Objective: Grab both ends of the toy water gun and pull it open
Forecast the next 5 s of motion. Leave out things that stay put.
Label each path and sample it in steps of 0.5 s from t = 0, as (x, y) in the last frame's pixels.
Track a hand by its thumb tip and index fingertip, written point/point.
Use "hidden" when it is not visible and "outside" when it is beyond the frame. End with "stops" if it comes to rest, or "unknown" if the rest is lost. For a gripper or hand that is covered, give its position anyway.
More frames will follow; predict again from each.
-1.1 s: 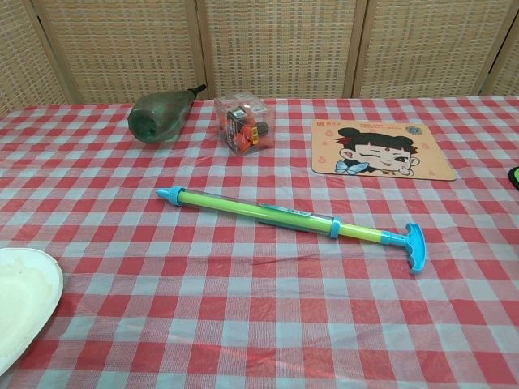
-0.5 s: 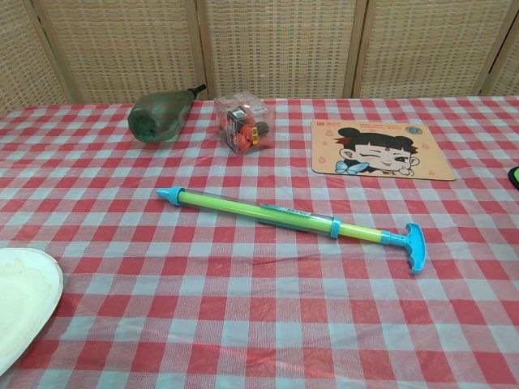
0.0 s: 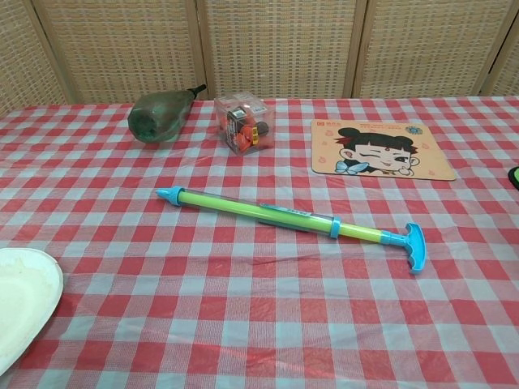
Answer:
green and blue toy water gun: (295, 220) (295, 220) (295, 220) (295, 220) (295, 220) (295, 220) (295, 215) (290, 178) (285, 148) (283, 131) (279, 131)
left robot hand: outside outside outside outside outside outside outside outside outside (15, 26)/(31, 0) (79, 83)/(98, 56)
right robot hand: outside outside (451, 217)/(436, 169) (398, 234)/(395, 206) (382, 242)/(381, 218) (384, 247)/(385, 225) (387, 246)/(392, 227) (386, 208)/(394, 190) (385, 177)/(392, 158) (381, 160)/(388, 140) (378, 157)/(384, 139)

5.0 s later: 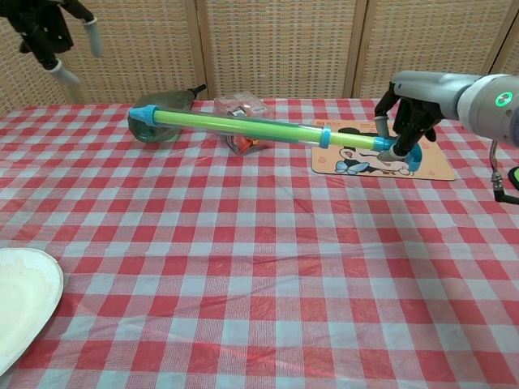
green and blue toy water gun: (279, 131) (268, 123) (266, 128) (262, 135) (260, 135) (255, 135) (246, 135) (239, 135) (236, 136) (240, 139) (260, 157)
left robot hand: (79, 83)/(98, 56) (123, 106)/(148, 80) (135, 117)/(158, 90) (147, 132)/(168, 108) (149, 142)/(167, 114) (138, 142)/(151, 115) (102, 142)/(111, 121) (74, 146)/(81, 126) (57, 152)/(65, 132) (44, 160)/(51, 141) (49, 168)/(73, 135)
right robot hand: (378, 157)/(384, 139) (373, 152)/(379, 133) (371, 155)/(379, 136) (368, 160)/(375, 141) (369, 160)/(376, 141) (377, 159)/(383, 140) (395, 158)/(402, 138) (413, 153)/(420, 135) (429, 149)/(437, 130) (448, 141)/(457, 123) (461, 150)/(458, 118)

